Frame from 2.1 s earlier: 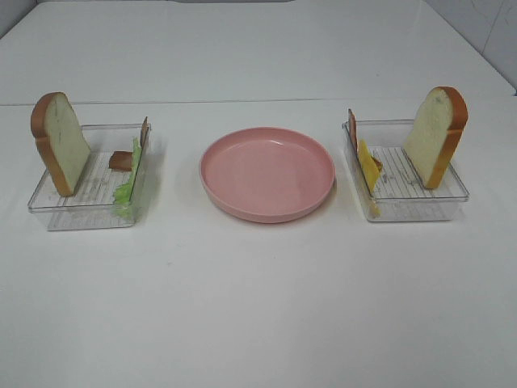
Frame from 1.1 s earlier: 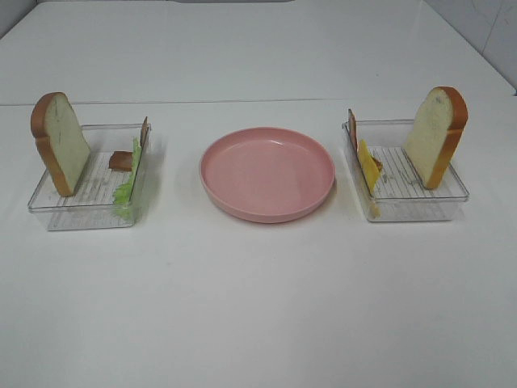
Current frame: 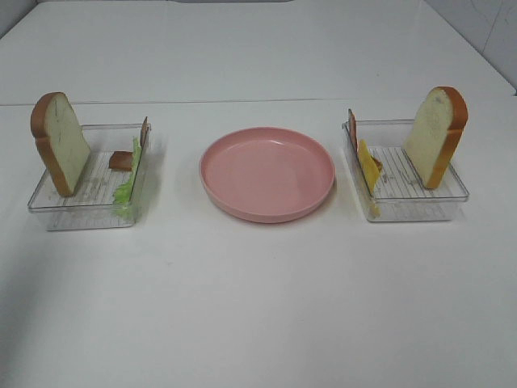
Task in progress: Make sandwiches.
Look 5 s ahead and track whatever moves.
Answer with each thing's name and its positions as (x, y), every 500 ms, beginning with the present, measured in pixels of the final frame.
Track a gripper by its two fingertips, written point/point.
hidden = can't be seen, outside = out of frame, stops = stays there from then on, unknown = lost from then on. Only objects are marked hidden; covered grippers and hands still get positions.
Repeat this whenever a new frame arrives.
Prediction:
bread slice: (61, 144) (61, 144) (61, 144) (62, 145) (63, 145) (58, 143) (43, 86) (83, 30) (183, 44) (281, 77) (298, 137)
black gripper: outside outside (0, 87)/(54, 71) (20, 112)/(80, 105) (38, 132)/(88, 137) (46, 135)/(69, 139) (29, 74)/(52, 77) (67, 14)/(89, 13) (168, 32)/(189, 28) (269, 73)/(289, 67) (287, 133)/(305, 128)

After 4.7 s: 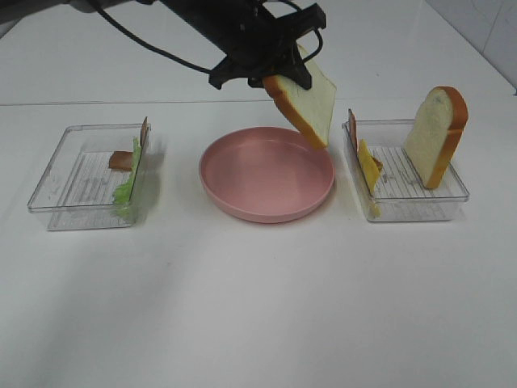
bread slice: (301, 97) (296, 154) (296, 156) (281, 160) (273, 162) (265, 168) (260, 174) stops
black gripper: (290, 94)/(309, 89) (286, 149)/(304, 144) (285, 150)/(302, 145) (258, 157)/(309, 138) (237, 147)/(303, 124) (219, 101)/(286, 85) (178, 74)/(249, 65) (120, 78)/(196, 71) (62, 81)/(143, 78) (68, 108)/(146, 103) (93, 154)/(167, 148)

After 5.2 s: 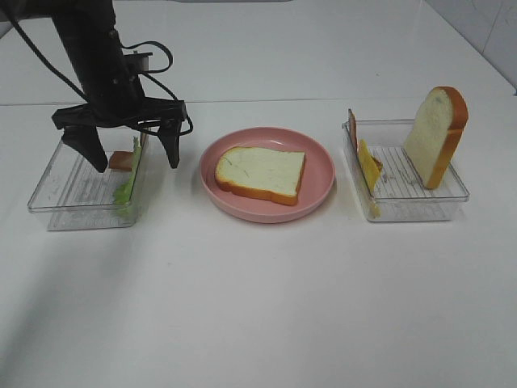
green lettuce leaf: (128, 179) (128, 179) (127, 179) (126, 174) (132, 134) (192, 90) (252, 98) (298, 121) (288, 151) (278, 162) (270, 165)
black gripper: (102, 172)/(174, 168) (98, 177)/(165, 176) (121, 176)/(133, 176) (124, 171)/(129, 172) (126, 129)/(132, 131) (189, 85)/(194, 84) (249, 95)/(255, 93) (294, 119)/(300, 116) (279, 147)/(285, 144) (261, 162)/(267, 159) (238, 165)/(278, 147)

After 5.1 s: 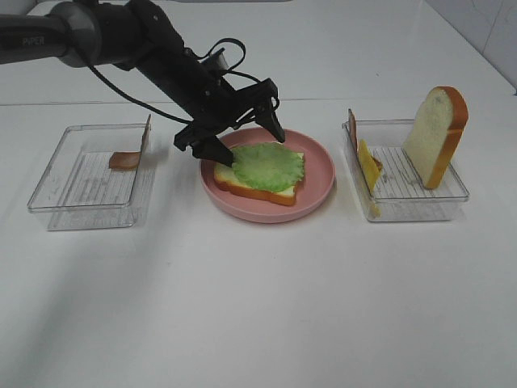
brown bacon strip: (134, 151) (134, 151) (134, 151) (134, 151) (134, 151) (134, 151) (134, 151) (134, 151) (133, 150) (132, 147) (134, 114)
black gripper: (232, 166)/(284, 141) (191, 132)/(249, 118) (132, 64)/(197, 61) (67, 86)/(133, 86) (73, 117)/(140, 113) (85, 132)/(150, 125) (104, 126)/(165, 116) (116, 139)/(173, 129) (125, 136)/(156, 131) (134, 131)/(139, 131) (131, 90)/(136, 89)

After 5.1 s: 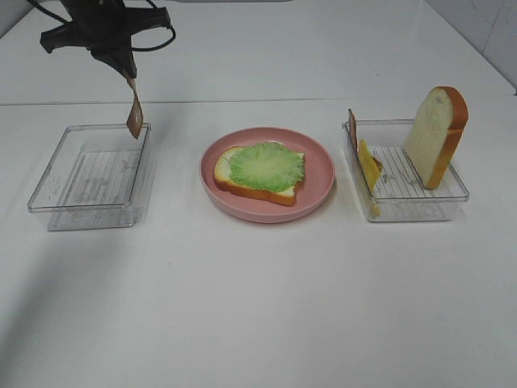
brown bacon strip: (134, 105) (199, 96) (234, 112) (266, 131) (299, 149) (265, 160) (260, 160) stops
black gripper: (130, 78)/(135, 78) (194, 68)/(200, 65) (225, 89)/(230, 86) (253, 112)/(258, 109) (280, 135)/(285, 133) (238, 148)/(243, 147) (219, 146)/(252, 144) (187, 140)/(246, 138) (119, 126)/(159, 121) (50, 112)/(72, 104) (0, 101)/(9, 92)

